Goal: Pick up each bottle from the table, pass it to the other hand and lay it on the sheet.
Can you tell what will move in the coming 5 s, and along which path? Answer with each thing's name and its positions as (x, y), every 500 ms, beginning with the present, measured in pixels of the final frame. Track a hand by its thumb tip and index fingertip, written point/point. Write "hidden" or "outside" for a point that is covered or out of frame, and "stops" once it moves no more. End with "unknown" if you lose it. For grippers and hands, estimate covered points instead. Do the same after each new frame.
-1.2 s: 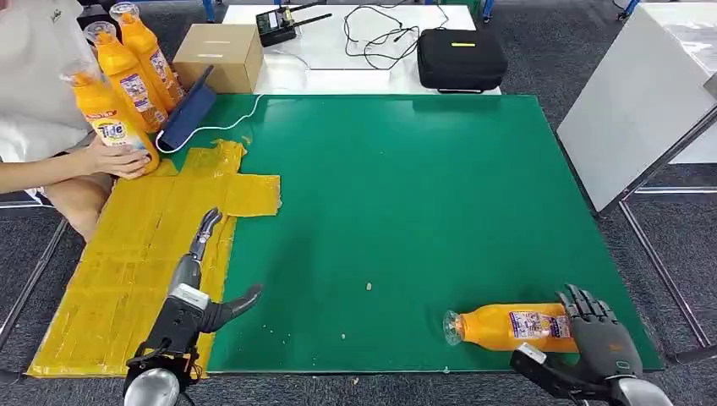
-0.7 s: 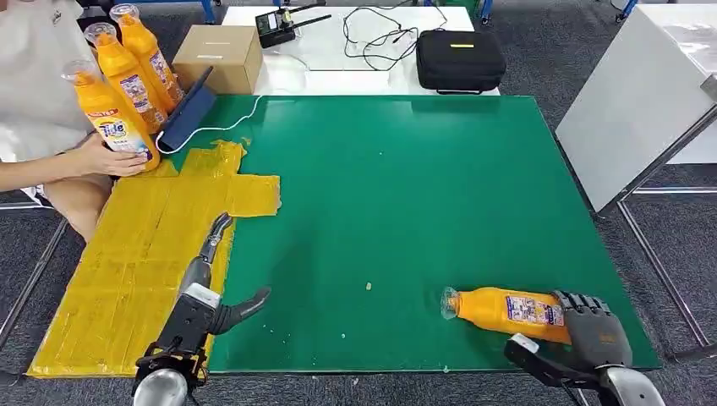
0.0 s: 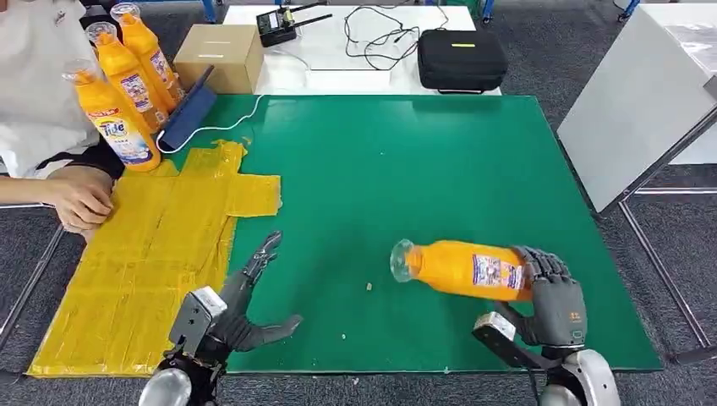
orange detergent bottle: (470, 269) (461, 239) (381, 241) (340, 251) (329, 255) (322, 257) (315, 259) (262, 255) (210, 252) (170, 250) (179, 252)
left robot hand: (300, 319)/(278, 232) (314, 319)/(297, 229) (339, 312)/(317, 224) (349, 303)/(314, 224) (347, 300)/(305, 226) (343, 297)/(296, 228) (338, 295)/(287, 230) (298, 277)/(261, 225) (258, 259)/(236, 220) (225, 245)/(216, 214) (226, 246)/(218, 210)
right robot hand: (500, 304)/(515, 248) (455, 276)/(496, 229) (378, 284)/(408, 235) (338, 303)/(367, 259) (325, 310)/(357, 266) (315, 314)/(352, 268) (305, 317)/(346, 269) (323, 307)/(367, 239) (342, 297)/(387, 209) (358, 288)/(405, 186) (366, 287)/(412, 193)

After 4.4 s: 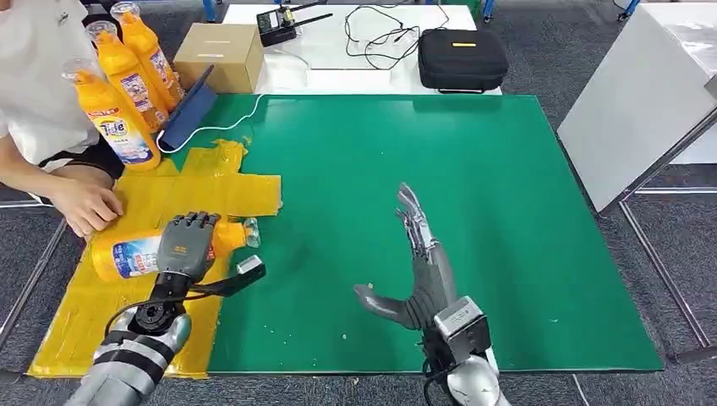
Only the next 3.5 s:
orange detergent bottle: (168, 249) (177, 252) (185, 253) (190, 252) stops
left robot hand: (225, 244)/(215, 215) (226, 246)/(217, 211) (229, 253)/(222, 210) (225, 252)/(208, 200) (228, 252)/(187, 190) (259, 290)/(210, 214) (275, 327)/(240, 246) (285, 349)/(258, 265)
right robot hand: (356, 288)/(403, 185) (364, 288)/(410, 191) (371, 290)/(419, 198) (379, 299)/(430, 208) (390, 311)/(444, 223) (406, 323)/(462, 239) (429, 331)/(486, 254) (443, 335)/(500, 262)

